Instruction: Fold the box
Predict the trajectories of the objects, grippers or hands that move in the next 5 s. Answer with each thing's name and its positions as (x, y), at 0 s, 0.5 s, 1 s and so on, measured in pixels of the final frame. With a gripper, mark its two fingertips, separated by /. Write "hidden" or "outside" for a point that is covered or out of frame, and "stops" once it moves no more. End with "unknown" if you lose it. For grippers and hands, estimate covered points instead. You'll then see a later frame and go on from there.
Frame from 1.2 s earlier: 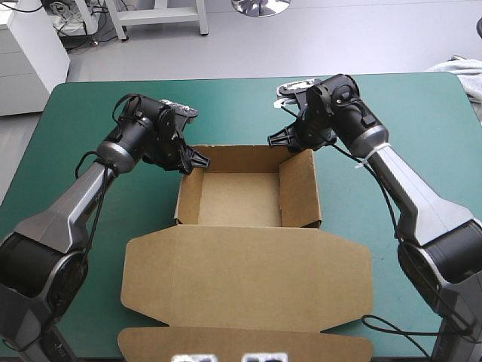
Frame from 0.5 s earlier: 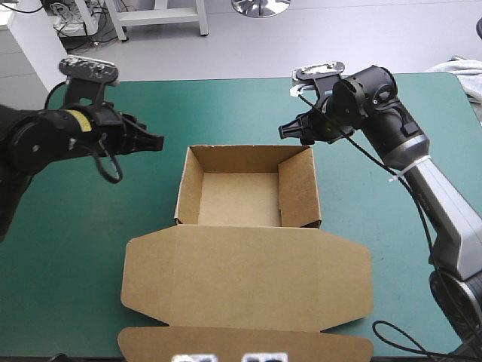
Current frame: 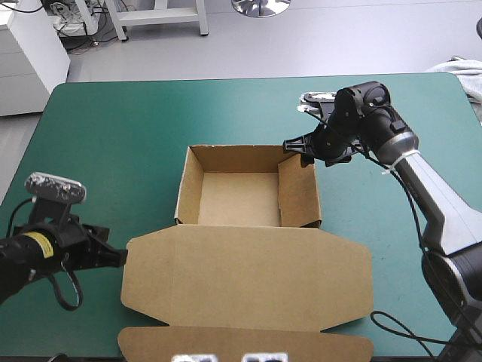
brown cardboard box with open lid: (247, 261) (248, 261) (261, 260) (299, 246) (376, 227) (405, 226) (407, 234) (410, 237) stops
left gripper: (87, 233)/(103, 245) (80, 293)/(98, 303) (78, 299)/(94, 309) (81, 308)/(97, 317) (81, 308)/(97, 317) (81, 308)/(97, 317) (81, 308)/(97, 317) (81, 308)/(97, 317) (81, 308)/(97, 317) (82, 304)/(97, 313) (84, 298)/(96, 305)
right gripper: (304, 167)/(328, 166) (299, 182)/(316, 180) (310, 180)/(316, 177) (353, 165)/(358, 163) (448, 151)/(450, 150) (480, 155)/(480, 155) (480, 170)/(480, 170) outside outside outside (474, 175)/(478, 177)

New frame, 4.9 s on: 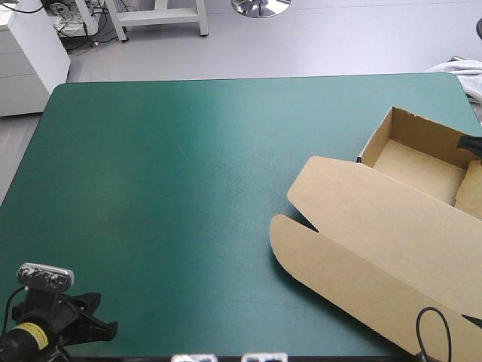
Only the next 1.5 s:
right gripper: (480, 164)/(480, 166) (423, 249)/(449, 253) (407, 308)/(431, 313) (403, 315)/(428, 321)

